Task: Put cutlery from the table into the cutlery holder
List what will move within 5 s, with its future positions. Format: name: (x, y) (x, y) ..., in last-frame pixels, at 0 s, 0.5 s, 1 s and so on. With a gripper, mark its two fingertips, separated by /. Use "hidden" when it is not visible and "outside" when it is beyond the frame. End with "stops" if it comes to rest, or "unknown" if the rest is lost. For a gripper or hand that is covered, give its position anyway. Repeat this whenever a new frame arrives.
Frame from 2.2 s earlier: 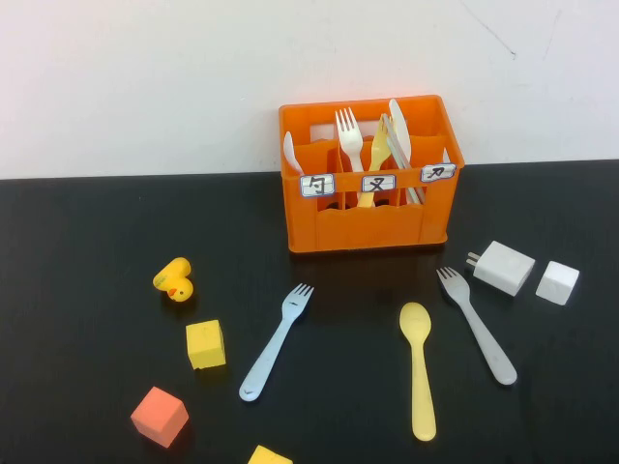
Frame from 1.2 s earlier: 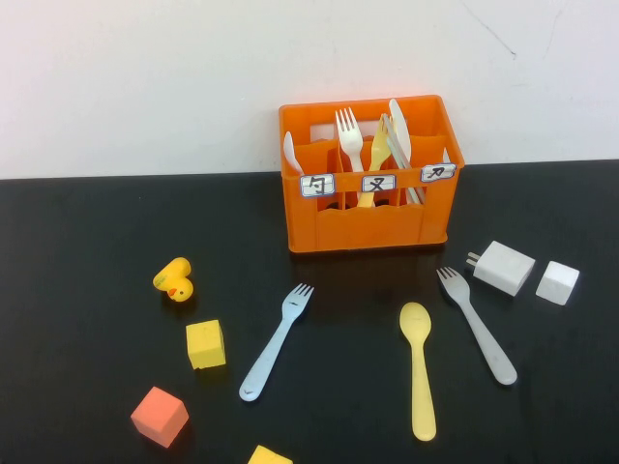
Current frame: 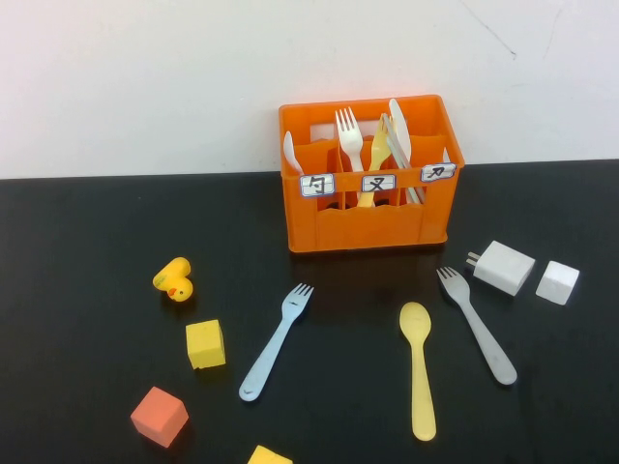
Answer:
light blue fork: (276, 342) (276, 342) (276, 342) (279, 343) (288, 346) (286, 346) (283, 347) (287, 326) (302, 273) (318, 220) (349, 112)
robot's left gripper: outside outside (194, 308)/(194, 308) (284, 298)/(285, 298) (277, 346)/(316, 345) (274, 342)/(313, 343) (281, 355)/(310, 358) (288, 357)/(298, 358) (289, 330)/(300, 330) (322, 231)/(333, 231) (364, 104)/(375, 103)
robot's right gripper: outside outside outside outside (617, 432)/(617, 432) outside stops

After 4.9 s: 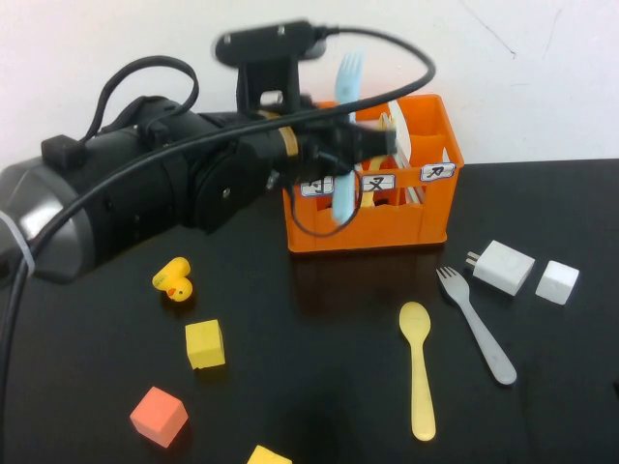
light blue fork: (346, 138) (358, 70) (368, 92) (373, 83) (361, 111) (356, 138) (361, 150) (367, 162) stops
robot's left gripper: (359, 135)/(370, 134) (368, 51)/(378, 50) (379, 92)/(388, 93) (388, 82)/(398, 84) (366, 102)/(375, 102) (350, 96)/(387, 97) (324, 2)/(325, 2) (261, 255)/(261, 255) (122, 378)/(122, 378) (115, 406)/(115, 406) (116, 402)/(116, 402)
robot's right gripper: outside outside outside outside outside outside outside outside (550, 343)/(550, 343) (468, 320)/(491, 297) (463, 335)/(489, 312)

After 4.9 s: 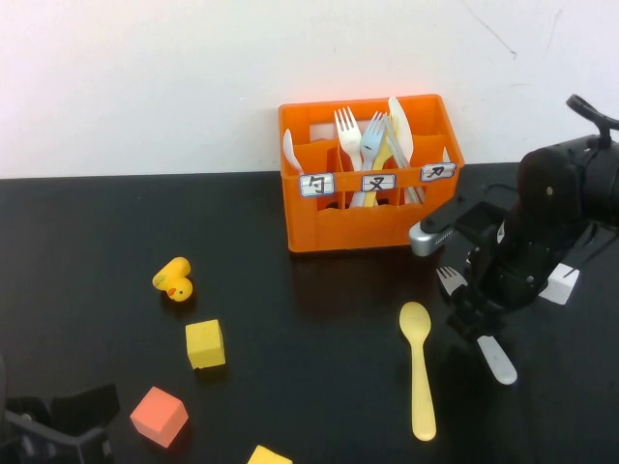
grey fork: (477, 326) (477, 326) (479, 332) (481, 313) (466, 192) (416, 78) (389, 55) (355, 77) (345, 92) (341, 126) (358, 174)
robot's left gripper: (116, 402)/(116, 402) (123, 406)/(123, 406) (130, 410)/(130, 410) (131, 410)/(131, 410) (125, 406)/(125, 406) (16, 388)/(16, 388) (28, 388)/(28, 388) (22, 392)/(22, 392) (22, 391)/(22, 391) (23, 389)/(24, 389) (35, 381)/(35, 381)
robot's right gripper: (464, 335)/(489, 313) (463, 346)/(488, 323) (474, 343)/(482, 335) (481, 333)/(489, 325) (462, 190)/(472, 182) (418, 83)/(430, 77) (377, 67)/(389, 62) (345, 86)/(356, 80) (343, 99)/(354, 94) (334, 121)/(350, 115) (299, 64)/(331, 44)

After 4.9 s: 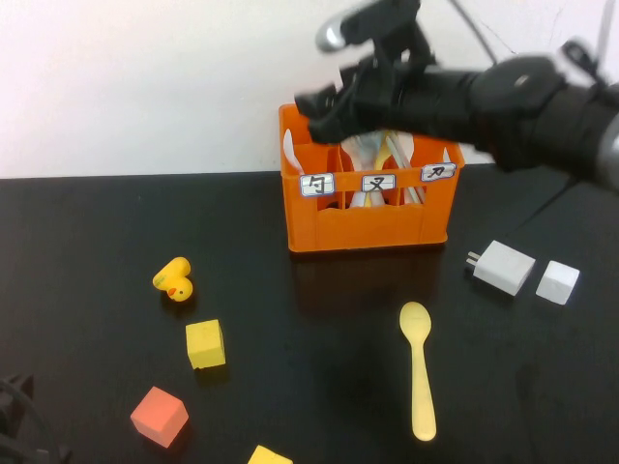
robot's left gripper: (26, 387)/(26, 387) (78, 365)/(78, 365) (82, 365)/(82, 365) (87, 371)/(87, 371) stops
robot's right gripper: (303, 98)/(341, 76) (296, 109)/(296, 107) (426, 297)/(427, 297) (421, 354)/(421, 354) (394, 385)/(428, 369) (404, 392)/(445, 366) (427, 408)/(461, 373) (412, 402)/(444, 367) (413, 407)/(444, 374) (411, 406)/(443, 374) (430, 400)/(444, 384)

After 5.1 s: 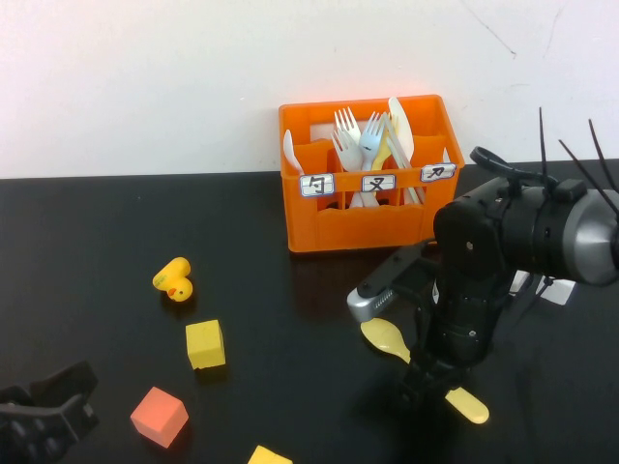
yellow spoon: (424, 370) (413, 357) (370, 224) (339, 73) (338, 33) (325, 55) (308, 77) (303, 98) (311, 148) (318, 188) (318, 188)
robot's left gripper: (90, 374)/(90, 374) (81, 332)/(81, 332) (74, 310)/(74, 310) (28, 307)/(28, 307) (6, 310)/(7, 310) (9, 312)/(9, 312) (13, 312)/(13, 312) (25, 312)/(25, 312) (25, 311)/(25, 311) (12, 307)/(12, 307) (14, 308)/(14, 308)
robot's right gripper: (433, 397)/(443, 386) (425, 380)/(434, 369) (379, 251)/(391, 239) (334, 87)/(350, 80) (330, 58)/(347, 51) (323, 80)/(338, 75) (301, 110)/(315, 104) (295, 127)/(309, 121) (287, 137)/(319, 121) (341, 43)/(345, 39) (565, 199)/(565, 199)

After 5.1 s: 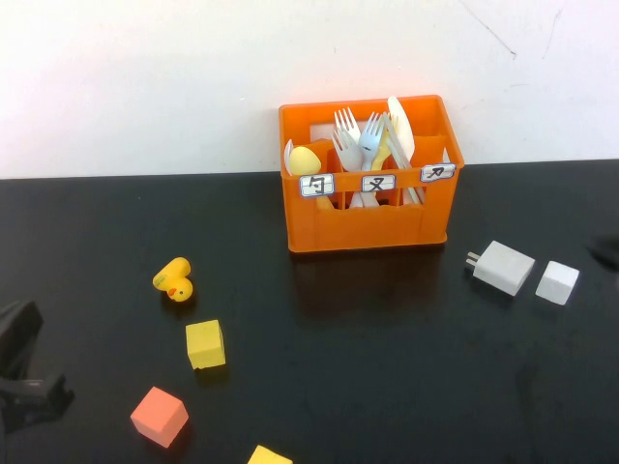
robot's left gripper: (33, 310)/(33, 310) outside outside outside outside outside outside outside outside outside outside
robot's right gripper: (603, 244)/(603, 244) outside outside outside stops

